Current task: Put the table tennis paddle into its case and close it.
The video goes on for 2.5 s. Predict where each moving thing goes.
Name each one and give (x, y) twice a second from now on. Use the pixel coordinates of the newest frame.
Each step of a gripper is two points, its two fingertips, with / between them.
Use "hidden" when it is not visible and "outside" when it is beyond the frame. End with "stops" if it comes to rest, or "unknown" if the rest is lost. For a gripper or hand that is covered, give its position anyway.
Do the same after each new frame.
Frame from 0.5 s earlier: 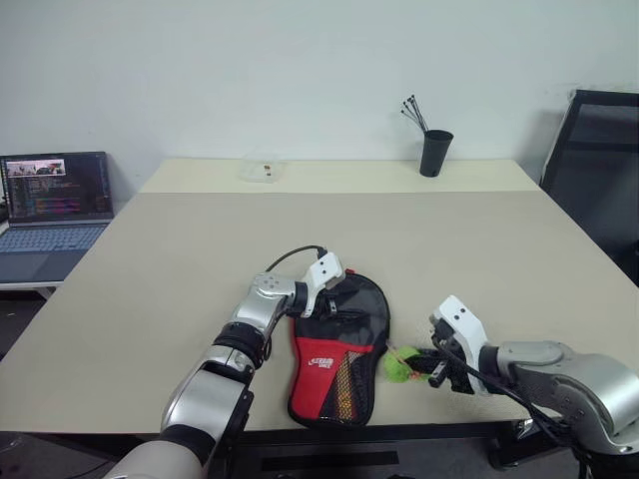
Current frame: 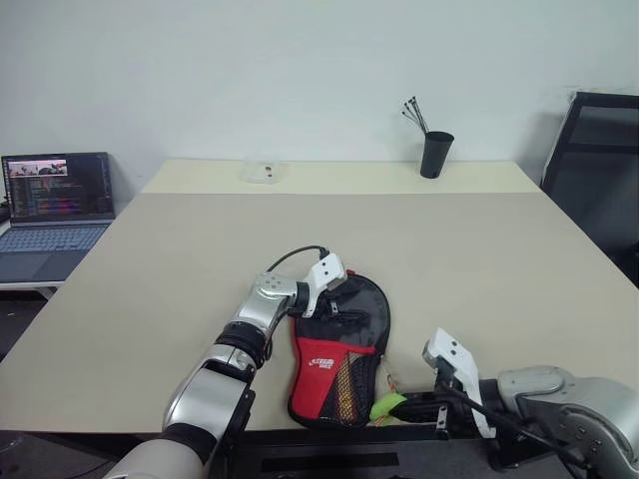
green plush zipper charm: (389, 408) (376, 454) (366, 475) (370, 465) (374, 454) (380, 443)
left gripper: (367, 316)/(359, 289) (367, 315)/(359, 289) (366, 314)/(358, 289) (338, 315)/(326, 292) (309, 316)/(294, 294) (283, 316)/(262, 295)
right gripper: (389, 412)/(393, 401) (378, 458)/(382, 448) (373, 477)/(377, 466) (378, 411)/(383, 397) (382, 344)/(390, 328) (392, 285)/(402, 269)

